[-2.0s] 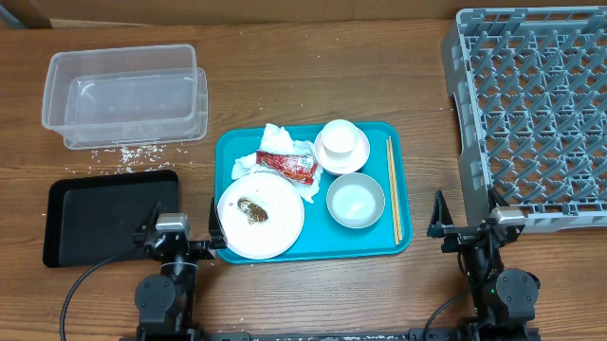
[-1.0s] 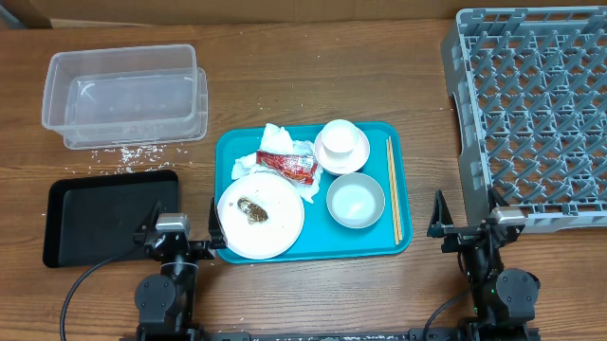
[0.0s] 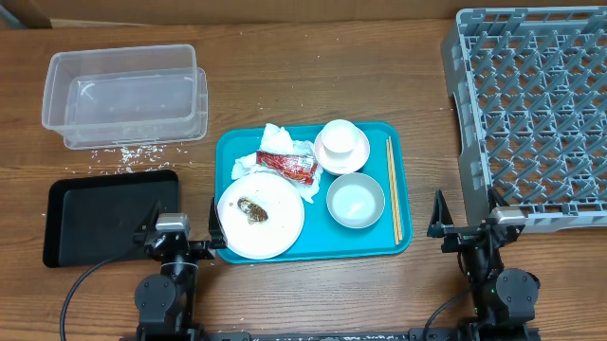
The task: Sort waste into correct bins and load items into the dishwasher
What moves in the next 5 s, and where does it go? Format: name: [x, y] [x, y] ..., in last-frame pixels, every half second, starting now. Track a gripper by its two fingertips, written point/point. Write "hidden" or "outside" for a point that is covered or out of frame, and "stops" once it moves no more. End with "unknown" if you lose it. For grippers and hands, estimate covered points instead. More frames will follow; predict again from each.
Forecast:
robot's left gripper: [161, 202]/[212, 199] [161, 202]/[212, 199] [161, 202]/[212, 199] [161, 202]/[212, 199] [161, 202]/[212, 199] [161, 202]/[212, 199] [161, 202]/[212, 199] [161, 202]/[212, 199] [160, 201]/[212, 199] [148, 201]/[201, 195] [191, 184]/[243, 209]

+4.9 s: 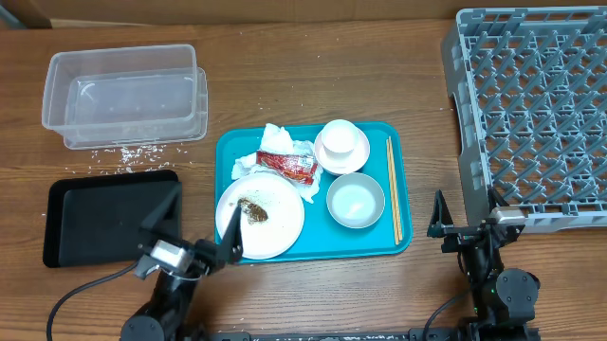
large white plate: [260, 215] [260, 215] [260, 215] [260, 215] [260, 215] [260, 215] [254, 216] [250, 207] [223, 189] [165, 188] [145, 194]
brown food scrap: [252, 210] [252, 210] [252, 210] hidden hidden [252, 210] [245, 211] [231, 203] [197, 188] hidden [134, 215]
portion of white rice: [260, 210] [260, 210] [260, 210] [260, 210] [260, 210] [260, 210] [254, 211] [247, 202] [216, 184] [156, 185] [139, 197]
robot's left gripper: [185, 184]/[238, 207] [199, 156]/[249, 176] [247, 179]/[295, 187] [278, 198]/[307, 203] [290, 219]/[309, 220] [296, 220]/[308, 221] [296, 221]/[296, 221] [295, 207]/[296, 207] [275, 188]/[275, 188] [204, 165]/[205, 165] [181, 161]/[181, 161]

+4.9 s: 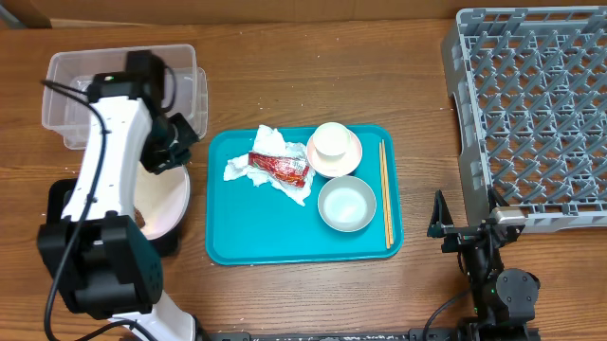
large white plate: [144, 194] [147, 192] [139, 186] [120, 179] [133, 177] [181, 177] [222, 192] [242, 223] [241, 223] [247, 220] [251, 218]
robot's left gripper: [183, 163]/[184, 162] [164, 155]/[164, 155] [137, 146]/[137, 145] [101, 150]/[100, 149] [97, 151]/[97, 151] [133, 145]/[133, 145] [249, 171]/[249, 171] [280, 218]/[280, 218] [282, 215]/[283, 215] [282, 214]/[288, 213] [255, 160]/[289, 149]

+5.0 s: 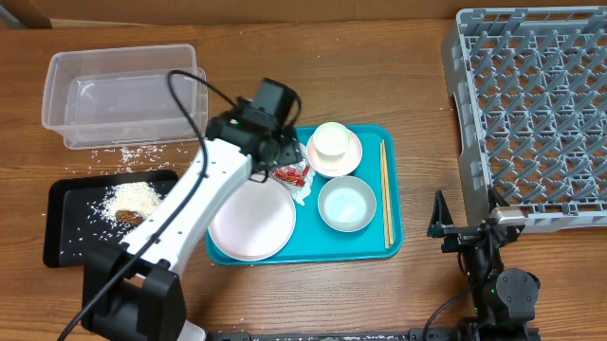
red wrapper: [279, 169] [279, 169] [279, 169] [278, 169] [268, 145] [204, 95] [135, 91] [141, 115] stops
robot's left gripper: [255, 160]/[289, 149] [254, 176]/[280, 159] [265, 168]/[280, 158] [272, 163]/[274, 162] [264, 149]/[264, 149] [180, 75]/[180, 75] [91, 108]/[110, 70] [177, 109]/[212, 83] [243, 147]/[280, 142] [241, 158]/[272, 160] [254, 158]/[254, 158]

